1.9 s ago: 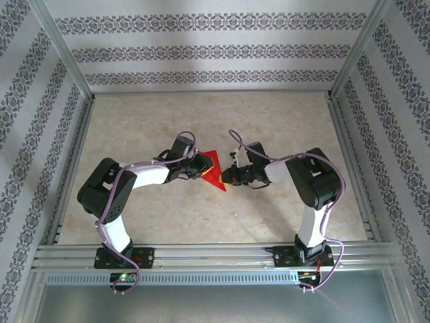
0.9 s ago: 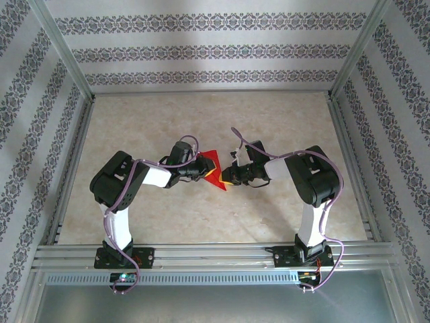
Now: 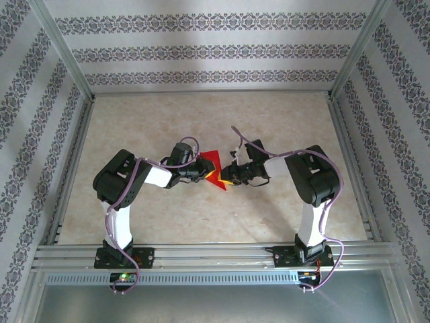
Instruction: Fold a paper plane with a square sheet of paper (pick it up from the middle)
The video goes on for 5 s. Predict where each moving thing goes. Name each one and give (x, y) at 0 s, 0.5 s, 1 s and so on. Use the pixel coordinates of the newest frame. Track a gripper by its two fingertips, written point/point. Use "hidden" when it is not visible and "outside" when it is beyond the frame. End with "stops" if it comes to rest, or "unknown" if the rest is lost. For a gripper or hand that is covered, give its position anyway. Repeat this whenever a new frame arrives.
robot's left gripper: (214, 170)/(216, 169) (216, 169)/(217, 167) (214, 169)/(215, 168) (209, 171)/(211, 170) (209, 171)/(210, 169) (209, 171)/(210, 169) (214, 161)/(215, 160) (216, 165)/(217, 164) (216, 167)/(217, 166) stops

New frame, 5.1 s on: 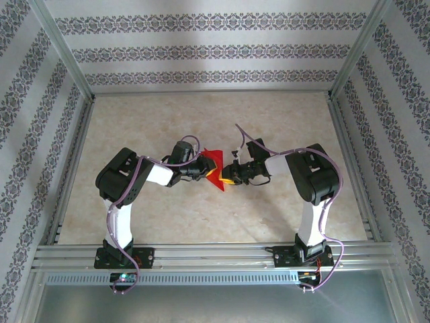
robot's right gripper: (220, 178)/(222, 180) (222, 179)/(224, 181) (222, 181)/(226, 183) (222, 185)/(224, 186) (221, 185)/(223, 186) (222, 187)/(223, 188) (222, 188)/(223, 188) (222, 188)/(223, 189) (224, 178)/(227, 180) (218, 184)/(220, 184) (218, 185)/(220, 186)

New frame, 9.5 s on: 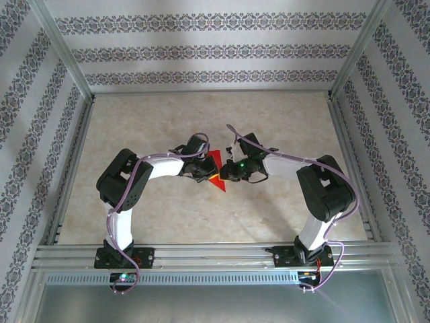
robot's left gripper: (216, 175)/(217, 174) (216, 175)/(216, 175) (216, 175)/(216, 175) (216, 175)/(216, 175) (217, 173)/(218, 172) (216, 171)/(217, 170) (212, 169)/(213, 168) (206, 161)/(207, 161) (201, 155)/(202, 154) (190, 145)/(192, 144) (215, 161)/(216, 160)
robot's right gripper: (219, 178)/(220, 179) (220, 187)/(220, 187) (227, 195)/(228, 195) (221, 183)/(222, 183) stops

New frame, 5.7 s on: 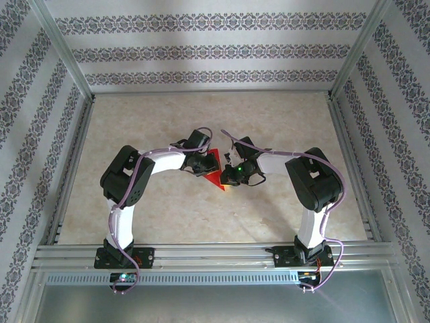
red folded paper: (210, 166) (210, 166) (209, 166) (210, 167) (210, 168) (210, 168) (209, 165) (205, 151) (203, 145) stops
robot's left gripper: (215, 170)/(217, 169) (205, 157)/(206, 156) (194, 148)/(196, 147) (182, 140)/(184, 139) (188, 169)/(196, 163) (185, 172)/(198, 161) (186, 171)/(200, 159) (201, 154)/(210, 145) (208, 150)/(212, 146) (208, 148)/(210, 145) (209, 144)/(210, 143)
robot's right gripper: (222, 186)/(222, 186) (222, 186)/(222, 186) (221, 186)/(222, 186) (218, 181)/(222, 181) (222, 159)/(227, 161) (217, 162)/(221, 163) (215, 163)/(216, 163) (210, 141)/(211, 141) stops

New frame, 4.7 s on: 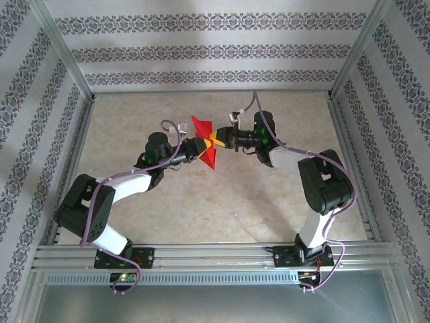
red folded paper: (204, 142) (203, 144) (197, 148) (176, 149) (179, 161) (191, 169) (196, 168) stops
robot's left gripper: (209, 145)/(210, 144) (208, 143)/(209, 143) (199, 151)/(200, 150) (182, 153)/(183, 153) (187, 166)/(188, 167) (192, 173)/(194, 174) (204, 174)/(210, 178) (206, 160)/(219, 160) (190, 170)/(194, 169) (188, 174)/(190, 173) (192, 176)/(194, 175)
robot's right gripper: (210, 137)/(210, 137) (211, 137)/(212, 139) (234, 130)/(239, 136) (258, 133)/(279, 136) (266, 131)/(289, 135) (264, 136)/(287, 139) (265, 135)/(287, 140) (264, 132)/(285, 137) (235, 146)/(254, 150) (228, 150)/(246, 155) (227, 150)/(245, 155)

